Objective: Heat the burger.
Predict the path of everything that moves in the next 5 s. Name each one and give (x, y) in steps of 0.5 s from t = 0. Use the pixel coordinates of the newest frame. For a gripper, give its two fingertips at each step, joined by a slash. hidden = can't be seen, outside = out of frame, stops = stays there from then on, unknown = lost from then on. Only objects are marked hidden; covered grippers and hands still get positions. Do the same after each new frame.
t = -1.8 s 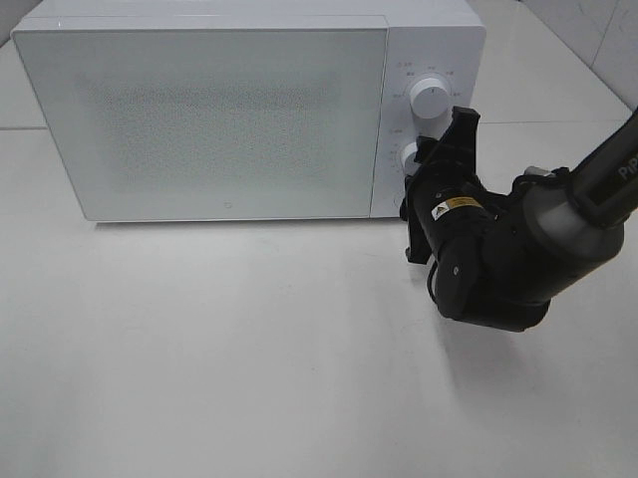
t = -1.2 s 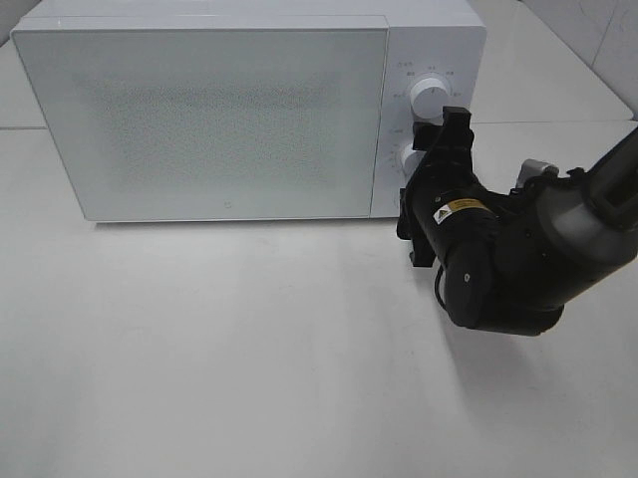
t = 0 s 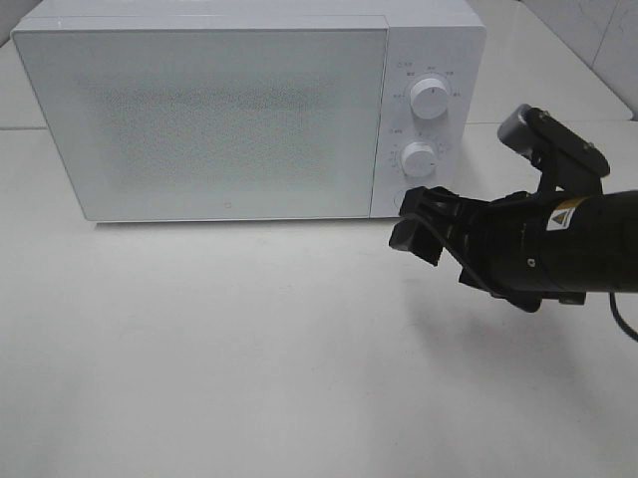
black robot gripper: (407, 201)/(393, 239) outside outside outside outside outside outside (594, 80)/(591, 100) (564, 120)/(565, 151) (514, 160)/(517, 190) (465, 181)/(464, 198)

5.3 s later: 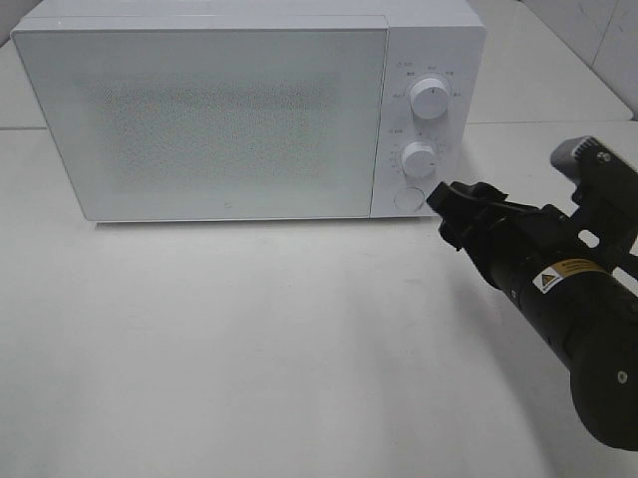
white microwave door: (211, 122) (211, 122) (211, 122) (211, 122) (211, 122) (211, 122) (211, 122) (206, 133) (193, 160) (156, 200) (129, 224)
black robot gripper: (435, 193)/(433, 203) (466, 199)/(466, 221) (441, 221)/(445, 237) (416, 209)/(418, 223) (405, 191)/(405, 205) stops

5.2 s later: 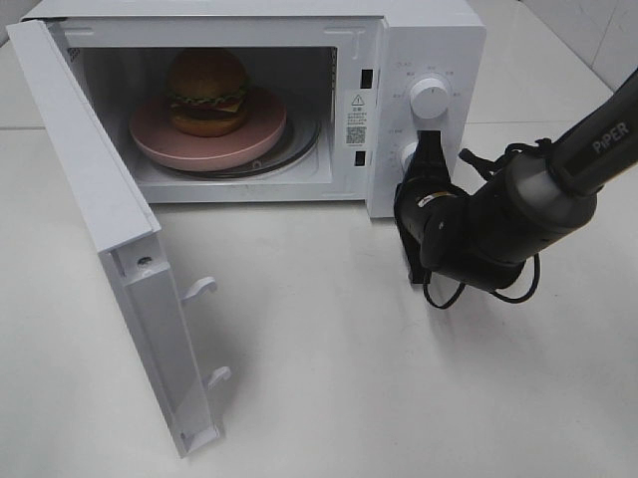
black robot gripper: (403, 190)/(403, 204) (403, 198)/(401, 210) (398, 193)/(406, 235) (429, 158)/(427, 238) (511, 181)/(455, 222) (559, 248)/(464, 227) (514, 243)/(434, 233) (437, 229)/(376, 225) (361, 215)/(319, 218) (301, 195)/(276, 208) (271, 170)/(259, 198)

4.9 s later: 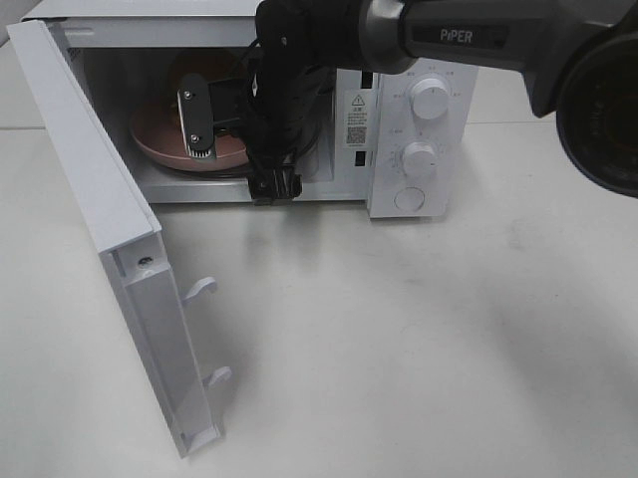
pink plate: (208, 128) (208, 128) (212, 129) (221, 129) (236, 133) (250, 140) (257, 155) (265, 169) (282, 185) (335, 207) (425, 231)
burger: (207, 93) (207, 93) (214, 93) (230, 93) (249, 97) (267, 102) (276, 113) (285, 124) (303, 136) (357, 151) (448, 172)
black robot gripper: (274, 171)/(261, 199) (261, 167)/(251, 195) (249, 165)/(243, 190) (244, 165)/(242, 179) (255, 168)/(253, 180) (272, 174)/(269, 186) (295, 190)/(292, 202) (318, 206)/(315, 218) (348, 224)/(346, 236) (411, 253)/(407, 267) (488, 294)/(489, 312)

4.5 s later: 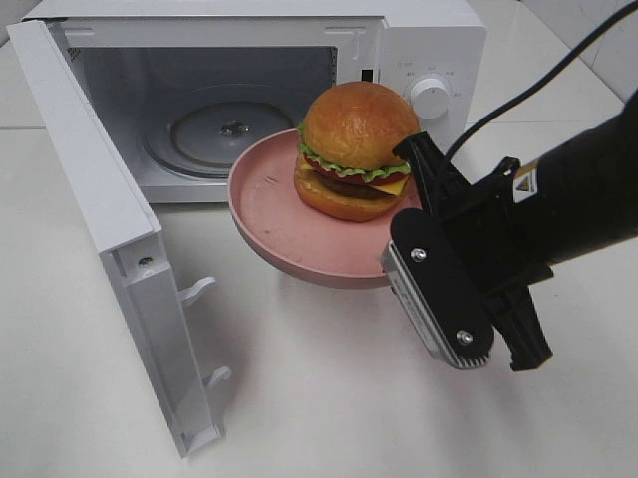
pink plate: (335, 207) (425, 231) (515, 255) (608, 255) hidden hidden hidden hidden hidden hidden hidden
burger: (357, 151) (448, 172) (540, 192) (620, 192) hidden hidden hidden hidden hidden hidden hidden
black robot gripper: (411, 253)/(407, 267) (488, 294)/(489, 312) (565, 335)/(571, 357) (612, 345)/(620, 369) outside outside outside outside outside (632, 376)/(620, 392) (620, 352)/(601, 362)

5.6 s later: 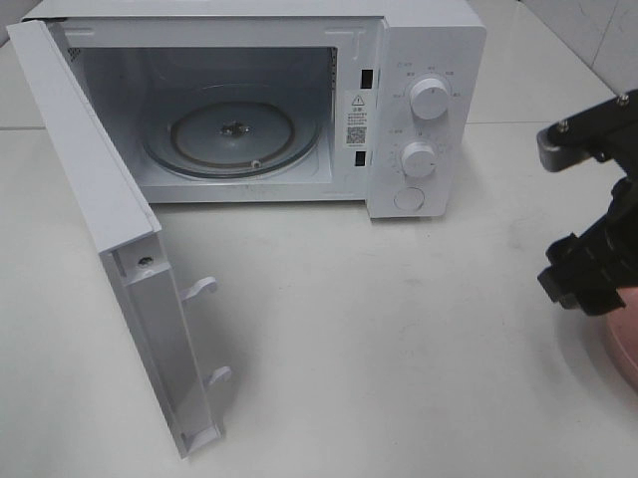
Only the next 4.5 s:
black robot gripper: (596, 303)/(562, 301) (588, 239)/(548, 269) (630, 295)/(610, 271) outside outside outside outside outside outside outside

